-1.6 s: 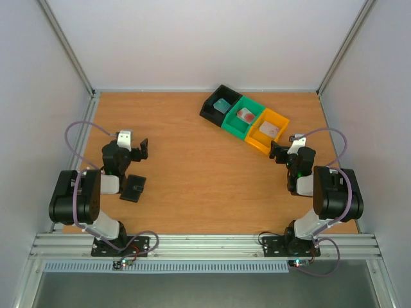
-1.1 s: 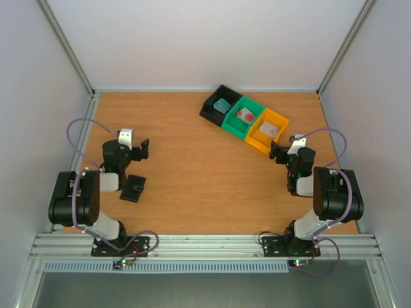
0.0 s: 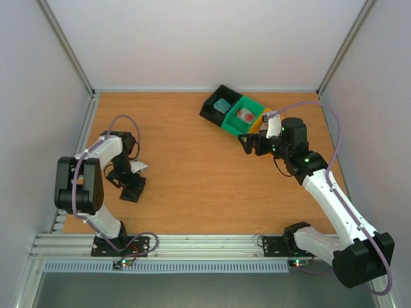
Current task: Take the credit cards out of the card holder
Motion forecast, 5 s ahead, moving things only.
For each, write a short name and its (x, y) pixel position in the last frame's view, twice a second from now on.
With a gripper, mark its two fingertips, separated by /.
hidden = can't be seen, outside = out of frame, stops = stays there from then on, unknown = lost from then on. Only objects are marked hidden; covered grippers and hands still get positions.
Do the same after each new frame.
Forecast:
black card holder: (133, 188) (143, 182) (153, 175) (160, 165) (165, 153) (165, 153) (179, 151) (195, 152) (195, 156) (194, 160) (185, 149)
robot's left gripper: (119, 187)/(137, 198) (120, 187)/(137, 199) (139, 181)/(150, 188) (160, 156)/(169, 163) (162, 155)/(171, 162) (163, 155)/(172, 161) (165, 137)/(176, 149) (163, 141)/(168, 159) (187, 156)/(185, 179) (191, 163)/(191, 164) (181, 148)/(183, 150)
robot's right gripper: (239, 141)/(259, 128) (238, 143)/(258, 130) (223, 151)/(241, 139) (183, 153)/(196, 150) (170, 141)/(179, 139) (170, 143)/(173, 142) (186, 139)/(187, 138) (203, 144)/(203, 141) (204, 150)/(204, 147) (202, 153)/(201, 150) (199, 136)/(205, 127)

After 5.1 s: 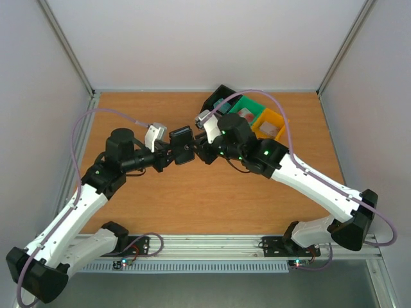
black card holder: (182, 145) (180, 145) (179, 146) (179, 146) (183, 146) (183, 145) (183, 146) (181, 142) (184, 147) (188, 156) (191, 164)
robot's left gripper: (180, 148)/(182, 149) (179, 148)/(181, 149) (178, 149)/(180, 150) (179, 149)/(181, 150) (182, 149)/(183, 150) (182, 149)/(183, 150) (182, 150)/(184, 151) (180, 147)/(182, 148) (183, 150)/(184, 151) (186, 158)/(188, 160) (189, 166)/(190, 169)
robot's right gripper: (189, 145)/(195, 136) (184, 149)/(188, 141) (184, 147)/(189, 139) (218, 134)/(218, 134) (206, 154)/(208, 148) (187, 161)/(189, 150) (189, 151)/(192, 141) (187, 145)/(188, 139) (205, 128)/(205, 128) (213, 159)/(219, 138) (206, 167)/(208, 147)

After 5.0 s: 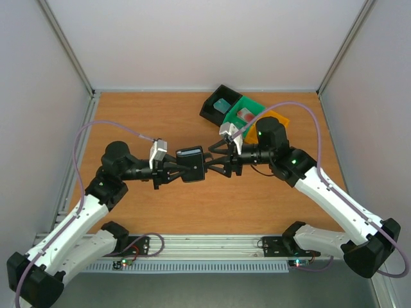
black card holder: (191, 164) (192, 169) (199, 155) (202, 148) (201, 146) (201, 143) (195, 146) (192, 150) (191, 153) (183, 155) (182, 153)
robot's left gripper: (189, 166)/(190, 169) (190, 170)/(190, 173) (189, 160)/(190, 173) (179, 148)/(190, 170) (175, 153)/(184, 181) (180, 149)/(186, 177) (179, 146)/(183, 154) (179, 145)/(184, 153) (181, 156)/(181, 158) (178, 157)/(179, 158) (176, 155)/(177, 156)
robot's right gripper: (206, 167)/(208, 148) (204, 172)/(203, 154) (201, 162)/(201, 161) (209, 146)/(210, 146) (214, 153)/(214, 152) (213, 145)/(213, 144) (212, 144)/(212, 143) (205, 157)/(205, 157) (203, 155)/(207, 142) (182, 168)/(193, 143) (187, 164)/(201, 141)

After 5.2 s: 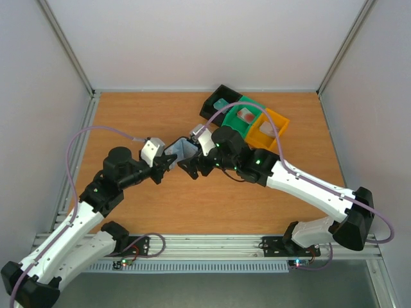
black card holder: (182, 152) (186, 152) (207, 151) (204, 149) (194, 148) (184, 149) (180, 149) (179, 150) (187, 152) (187, 156) (196, 153)
robot's left gripper: (175, 155)/(176, 156) (175, 155)/(176, 156) (180, 159)/(185, 169) (179, 153)/(188, 171) (174, 146)/(187, 162) (171, 144)/(185, 159) (170, 142)/(184, 155) (171, 147)/(178, 153) (174, 151)/(180, 158) (176, 154)/(181, 161) (172, 150)/(180, 162)
robot's right gripper: (181, 168)/(193, 143) (186, 154)/(191, 146) (206, 150)/(207, 147) (200, 147)/(202, 145) (193, 146)/(194, 144) (187, 148)/(189, 145) (183, 147)/(185, 145) (186, 148)/(187, 146) (194, 151)/(195, 149) (194, 156)/(194, 153) (203, 153)/(203, 151)

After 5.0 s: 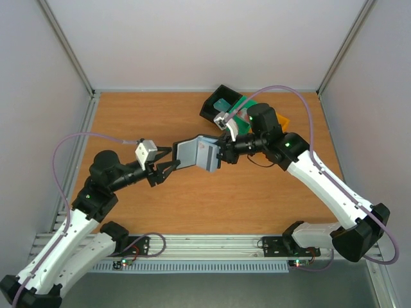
black card holder: (197, 153) (201, 150) (194, 151) (185, 153) (178, 155) (177, 156) (183, 155) (183, 157) (182, 159) (177, 161) (178, 161)
robot's left gripper: (171, 149)/(179, 161) (170, 147)/(180, 163) (172, 149)/(186, 167) (174, 147)/(188, 165) (173, 146)/(187, 162) (173, 147)/(185, 161) (173, 150)/(185, 172) (166, 146)/(179, 169) (172, 159)/(172, 160) (168, 161)/(169, 161) (173, 164)/(174, 165)
robot's right gripper: (204, 152)/(205, 149) (213, 145)/(215, 143) (200, 151)/(201, 149) (189, 153)/(191, 151) (182, 154)/(184, 151) (182, 154)/(184, 152) (189, 153)/(190, 150) (189, 152)/(190, 150) (191, 160)/(192, 157) (223, 140)/(226, 135) (183, 167)/(183, 162)

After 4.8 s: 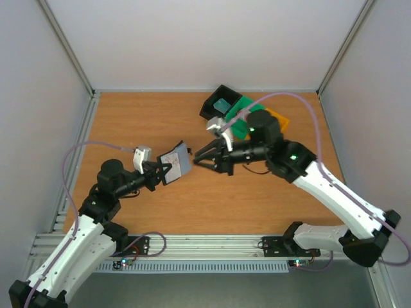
robot's right gripper: (195, 161)/(196, 154) (184, 165)/(184, 160) (179, 167)/(179, 163) (188, 160)/(188, 155) (181, 167)/(181, 166) (184, 167)/(184, 167) (191, 165)/(191, 165) (193, 164)/(193, 162) (191, 164)/(191, 160) (182, 166)/(184, 155) (177, 168)/(179, 156)

